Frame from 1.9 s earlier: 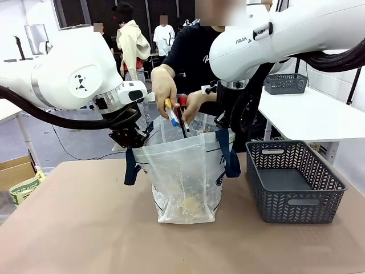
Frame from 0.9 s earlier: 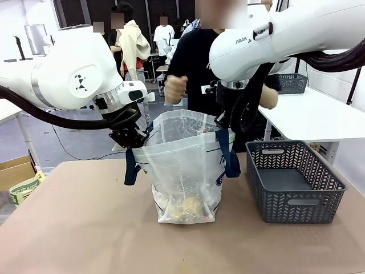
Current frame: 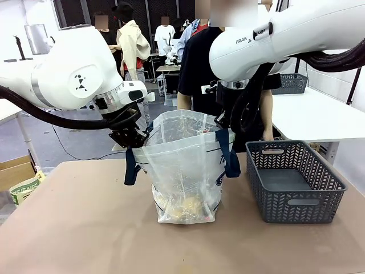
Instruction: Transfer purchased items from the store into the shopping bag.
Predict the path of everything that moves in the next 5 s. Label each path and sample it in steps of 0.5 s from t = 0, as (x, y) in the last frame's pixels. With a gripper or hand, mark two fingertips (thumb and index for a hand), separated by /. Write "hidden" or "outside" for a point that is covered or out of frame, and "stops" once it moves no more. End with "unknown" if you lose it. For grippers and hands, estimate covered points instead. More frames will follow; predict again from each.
translucent shopping bag with navy handles: (184, 167) (184, 167) (185, 166) (184, 164) (182, 162) (181, 162) (180, 162) (179, 163) (178, 164) stops
dark gray perforated basket: (294, 182) (294, 182) (295, 147) (303, 119) (317, 110) (325, 109) (328, 109) stops
yellow utility knife: (179, 213) (179, 213) (179, 213) (178, 212) (175, 209) (172, 207) (171, 206) (173, 205) (177, 203) (180, 200) (181, 201)
hand on the left: (188, 126)/(184, 133) (185, 127)/(181, 134) (231, 130)/(235, 137) (271, 113)/(280, 121) (303, 101)/(313, 109) (316, 100)/(326, 107) (309, 104)/(318, 110) (275, 124)/(275, 133) (261, 141)/(260, 149) (248, 158)/(244, 166) (247, 158)/(243, 166)
hand on the right: (262, 142)/(268, 152) (275, 140)/(274, 152) (274, 115)/(275, 126) (271, 98)/(278, 103) (277, 95)/(287, 97) (283, 96)/(293, 97) (284, 95)/(293, 94) outside outside outside outside
robot's left gripper: (141, 159)/(140, 159) (141, 159)/(140, 159) (141, 158)/(140, 158) (145, 150)/(144, 150) (151, 146)/(151, 146) (155, 143)/(155, 143) (155, 145)/(155, 144) (161, 140)/(161, 140) (165, 137)/(164, 137) (168, 138)/(168, 138) (171, 137)/(171, 137)
robot's right gripper: (230, 141)/(230, 141) (230, 141)/(230, 141) (230, 141)/(230, 141) (224, 137)/(224, 137) (212, 133)/(212, 133) (199, 131)/(199, 131) (197, 133)/(197, 133) (185, 135)/(185, 135) (181, 133)/(180, 133) (177, 134)/(177, 134) (177, 134)/(176, 134)

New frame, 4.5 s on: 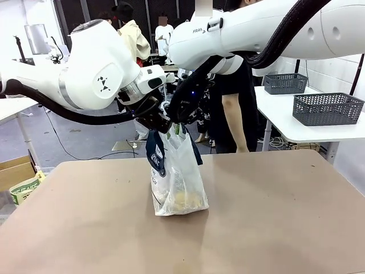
dark gray perforated basket: (286, 84) (288, 88) (291, 92) (297, 95) (305, 96) stops
hand on the left: (248, 158)/(244, 166) (247, 158)/(243, 166) (247, 157)/(242, 165) (246, 157)/(242, 165) (245, 157)/(240, 165) (243, 156)/(237, 164) (243, 158)/(238, 165) (243, 158)/(238, 166) (240, 158)/(235, 165) (227, 151)/(224, 158) (212, 142)/(212, 149)
hand on the right: outside outside outside (288, 89)/(286, 95) (289, 87)/(288, 92) (262, 102)/(260, 108) outside outside outside outside outside
robot's left gripper: (168, 138)/(168, 138) (171, 137)/(171, 137) (172, 140)/(170, 139) (182, 132)/(169, 130) (188, 127)/(167, 126) (190, 126)/(168, 127) (195, 132)/(172, 134) (195, 138)/(171, 139) (197, 138)/(173, 139) (198, 137)/(174, 138) (202, 136)/(178, 137)

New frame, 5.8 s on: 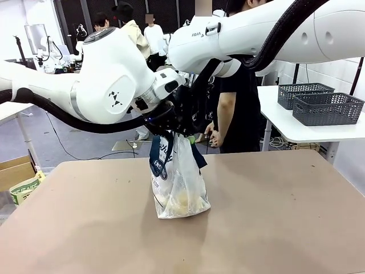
translucent shopping bag with navy handles: (179, 172) (180, 173) (179, 173) (179, 173) (179, 173) (179, 173) (179, 173) (179, 173) (179, 173) (179, 173) (172, 170)
yellow utility knife: (182, 202) (182, 202) (182, 203) (182, 203) (182, 203) (182, 203) (182, 203) (182, 203) (182, 203) (182, 204) (167, 205)
hand on the left: (211, 137)/(211, 145) (209, 137)/(211, 145) (207, 137)/(209, 145) (208, 137)/(210, 145) (209, 138)/(210, 145) (210, 139)/(211, 146) (209, 142)/(211, 148) (208, 144)/(210, 151) (209, 145)/(211, 152) stops
hand on the right: (210, 131)/(205, 135) (209, 131)/(204, 136) (208, 131)/(203, 136) (208, 132)/(204, 137) (209, 132)/(204, 137) (210, 132)/(205, 137) (210, 134)/(205, 139) (209, 136)/(204, 141) (210, 137)/(205, 142) (211, 138)/(207, 143) (213, 139)/(208, 144)
robot's left gripper: (194, 141)/(173, 141) (188, 143)/(179, 143) (183, 143)/(183, 143) (181, 143)/(181, 143) (181, 143)/(181, 143) (181, 143)/(181, 143) (181, 143)/(181, 143) (181, 143)/(181, 143) (181, 143)/(181, 143) (181, 143)/(181, 143) (169, 144)/(168, 144)
robot's right gripper: (177, 138)/(177, 138) (177, 137)/(177, 137) (177, 137)/(177, 137) (177, 136)/(177, 136) (177, 136)/(177, 136) (190, 128)/(177, 126) (212, 119)/(187, 113) (246, 120)/(227, 123) (260, 108)/(245, 118) stops

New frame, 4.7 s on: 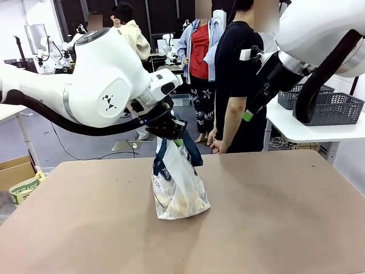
translucent shopping bag with navy handles: (179, 174) (167, 168) (128, 165) (90, 162) (52, 159) (43, 163) (47, 171) (48, 173) (48, 175) stops
yellow utility knife: (182, 204) (157, 206) (119, 204) (80, 202) (41, 200) (26, 203) (38, 213) (38, 215) (38, 217) (39, 220) (39, 220)
robot's left gripper: (181, 144)/(180, 144) (160, 139)/(159, 139) (133, 123)/(133, 123) (87, 106)/(87, 106) (42, 120)/(41, 120) (23, 128)/(23, 128) (30, 142)/(30, 142) (31, 145)/(30, 145) (33, 146)/(30, 145) (41, 140)/(23, 135) (51, 126)/(23, 116)

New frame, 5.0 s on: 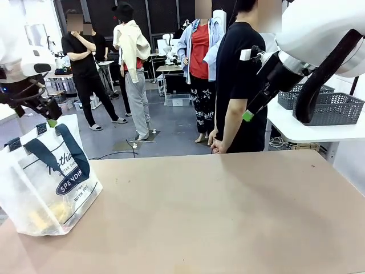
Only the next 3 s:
robot's left gripper: (51, 126)/(23, 116) (70, 121)/(49, 112) (71, 121)/(50, 112) (71, 121)/(50, 112) (80, 121)/(61, 113) (100, 117)/(89, 110) (103, 113)/(94, 105)

